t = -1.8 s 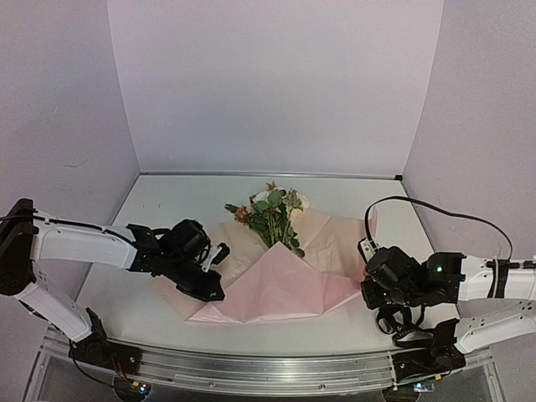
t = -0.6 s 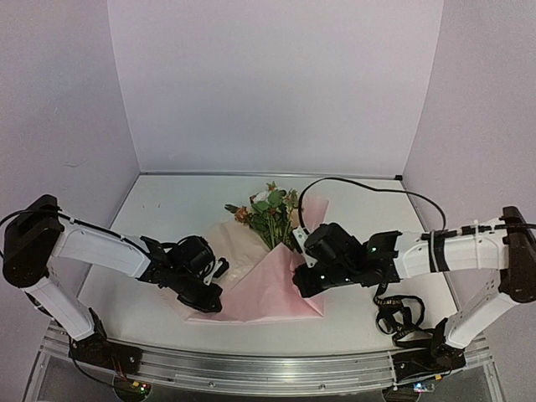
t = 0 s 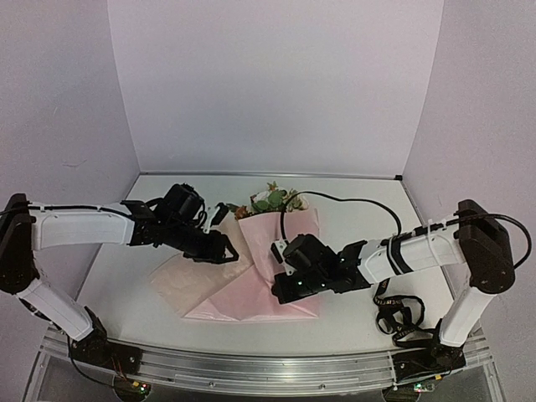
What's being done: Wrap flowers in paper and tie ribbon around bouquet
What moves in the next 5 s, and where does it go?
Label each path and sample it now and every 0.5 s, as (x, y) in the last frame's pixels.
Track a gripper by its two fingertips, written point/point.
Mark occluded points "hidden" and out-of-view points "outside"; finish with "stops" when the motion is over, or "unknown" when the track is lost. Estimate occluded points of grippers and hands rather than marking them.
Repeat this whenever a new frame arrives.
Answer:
left gripper: (226, 263)/(239, 258) (234, 258)/(250, 255) (242, 258)/(254, 255) (248, 259)/(254, 255) (260, 265)/(266, 262) (273, 272)/(279, 269) (277, 287)/(282, 283) (276, 306)/(281, 302) stops
right gripper: (274, 294)/(272, 289) (270, 294)/(268, 289) (272, 295)/(273, 293) (280, 296)/(292, 302) (288, 301)/(298, 307) (297, 306)/(303, 312) (300, 305)/(305, 310) (300, 298)/(307, 304) (303, 281)/(309, 287) (305, 255)/(311, 262) (312, 225)/(317, 233)

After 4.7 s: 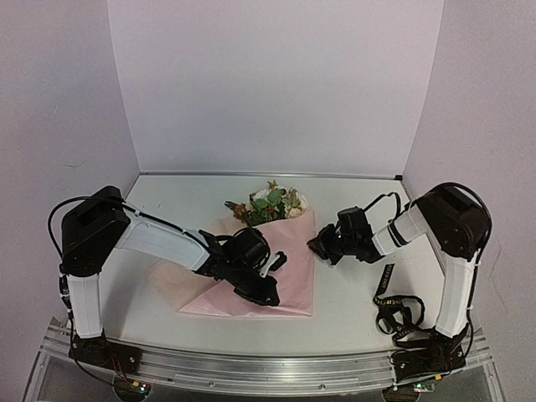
pink wrapping paper: (243, 269) (243, 269) (243, 268) (244, 268) (244, 268) (244, 268) (244, 268) (246, 266) (248, 264) (252, 263) (255, 263)
left gripper: (275, 306)/(280, 302) (275, 306)/(280, 302) (231, 306)/(240, 300) (184, 306)/(197, 297) (175, 308)/(186, 299) (175, 310)/(182, 303) (177, 307)/(182, 302) (180, 300)/(183, 296) (183, 289)/(186, 286) (190, 276)/(192, 273) (196, 269)/(198, 264)
right gripper: (307, 243)/(312, 250) (315, 214)/(320, 221) (299, 246)/(305, 251) (282, 282)/(288, 285) (268, 296)/(275, 300) (256, 305)/(263, 310) (253, 306)/(260, 312) (250, 307)/(257, 313) (245, 312)/(251, 317) (243, 316)/(249, 321) (246, 300)/(253, 307)

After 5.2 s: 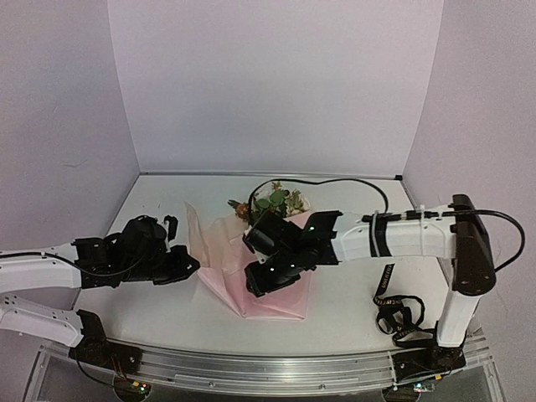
pink wrapping paper: (255, 263) (263, 262) (271, 261) (276, 262) stops
left gripper: (198, 268)/(200, 264) (219, 264)/(221, 259) (253, 260)/(255, 255) (286, 281)/(290, 276) (293, 281)/(296, 276) (294, 282)/(298, 277) (296, 282)/(299, 277) (285, 286)/(289, 281) (264, 294)/(268, 290) (260, 307)/(264, 304) (261, 310)/(265, 306)
right gripper: (248, 290)/(256, 296) (287, 299)/(294, 302) (298, 303)/(304, 306) (298, 301)/(305, 306) (316, 278)/(326, 289) (310, 265)/(320, 275) (301, 253)/(312, 261) (303, 247)/(313, 252) (302, 250)/(312, 254) (305, 250)/(314, 254) (306, 255)/(315, 258)

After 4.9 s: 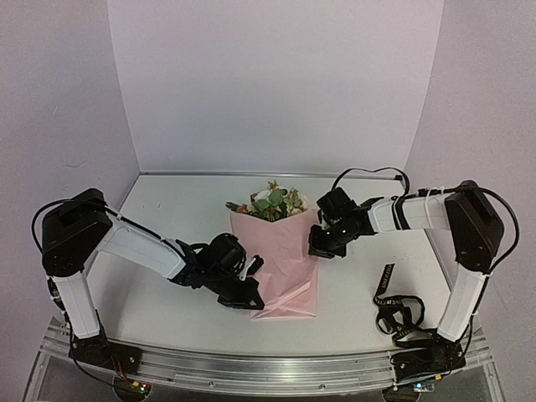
left gripper: (260, 310)/(265, 306) (261, 310)/(265, 306) (261, 311)/(266, 307) (261, 311)/(266, 307) (256, 305)/(261, 302) (251, 289)/(255, 285) (246, 263)/(250, 259) (235, 232)/(239, 227) (233, 224)/(238, 219) (252, 253)/(257, 248) (254, 303)/(259, 299)
right gripper: (309, 253)/(317, 255) (296, 265)/(305, 270) (287, 281)/(295, 287) (282, 295)/(288, 301) (286, 293)/(291, 298) (286, 292)/(291, 298) (287, 292)/(292, 298) (290, 293)/(295, 299) (299, 293)/(305, 298) (312, 284)/(319, 290) (308, 288)/(315, 293)

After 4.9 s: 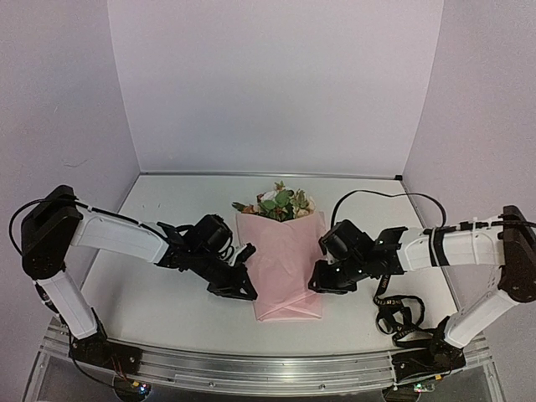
black printed ribbon: (399, 315) (399, 315) (399, 315) (399, 315) (399, 315) (398, 315) (398, 316) (387, 312) (375, 304) (364, 292) (358, 291)
left gripper: (253, 300)/(258, 296) (257, 310)/(262, 306) (262, 319)/(266, 315) (266, 301)/(274, 298) (263, 283)/(273, 279) (257, 270)/(267, 266) (257, 270)/(266, 265) (263, 264)/(271, 259) (269, 255)/(276, 249) (274, 239)/(280, 233) (265, 231)/(269, 227)
right gripper: (308, 286)/(316, 291) (308, 292)/(314, 297) (309, 296)/(315, 301) (327, 283)/(334, 291) (350, 287)/(367, 291) (368, 298)/(392, 297) (370, 299)/(376, 300) (347, 267)/(353, 270) (318, 236)/(323, 240) (275, 217)/(280, 221) (279, 222)/(292, 231)

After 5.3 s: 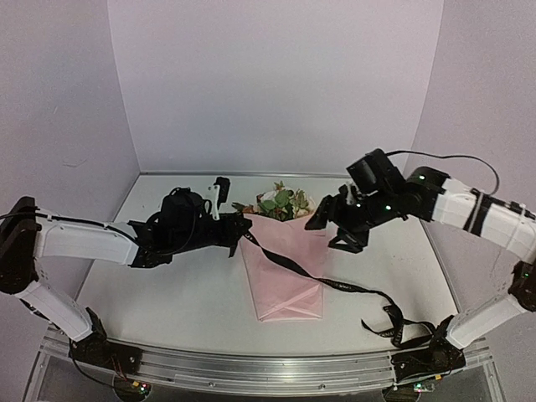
black printed ribbon: (353, 290) (319, 290) (308, 292) (306, 292) (304, 292) (296, 273) (293, 221) (299, 271) (281, 300) (276, 301) (271, 302)
left gripper: (249, 227)/(252, 223) (207, 216)/(210, 211) (196, 225)/(196, 219) (193, 226)/(193, 221) (191, 226)/(192, 221) (171, 208)/(172, 203) (136, 170)/(137, 165) (151, 231)/(154, 227) (135, 247)/(140, 244) (124, 254)/(130, 250) (94, 267)/(121, 247)
right gripper: (305, 228)/(328, 245) (377, 295)/(399, 297) (378, 315)/(398, 318) (381, 311)/(399, 314) (383, 310)/(395, 314) (402, 278)/(407, 282) (435, 212)/(439, 217) (436, 277)/(444, 282) (406, 275)/(433, 286) (387, 279)/(416, 290) (363, 265)/(392, 274)

